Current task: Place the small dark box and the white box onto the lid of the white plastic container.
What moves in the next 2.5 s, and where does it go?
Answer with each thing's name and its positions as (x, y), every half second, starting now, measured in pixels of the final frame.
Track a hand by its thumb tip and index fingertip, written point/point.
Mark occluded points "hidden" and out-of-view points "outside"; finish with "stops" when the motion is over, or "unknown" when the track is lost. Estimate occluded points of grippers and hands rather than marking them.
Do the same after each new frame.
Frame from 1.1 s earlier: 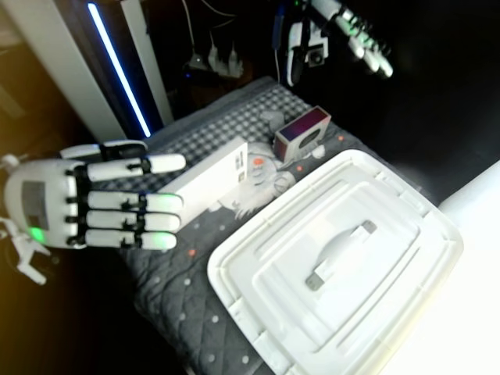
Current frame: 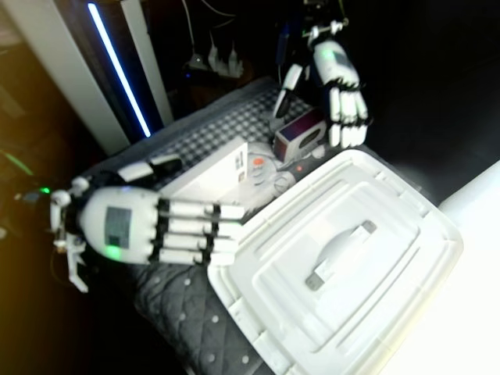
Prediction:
small dark purple box: (302, 134) (302, 134) (309, 129) (337, 137) (344, 171) (339, 185)
flat white box: (204, 184) (205, 181) (204, 178) (235, 184) (251, 221) (243, 248)
left robot hand: (180, 163)/(244, 212) (170, 184)/(212, 200) (170, 184)/(210, 198) (200, 197)/(246, 210) (230, 197)/(295, 212) (232, 172)/(316, 182)
right robot hand: (276, 119)/(334, 145) (274, 127)/(315, 155) (298, 115)/(314, 138) (324, 122)/(356, 146) (330, 141)/(400, 162) (314, 135)/(423, 144)

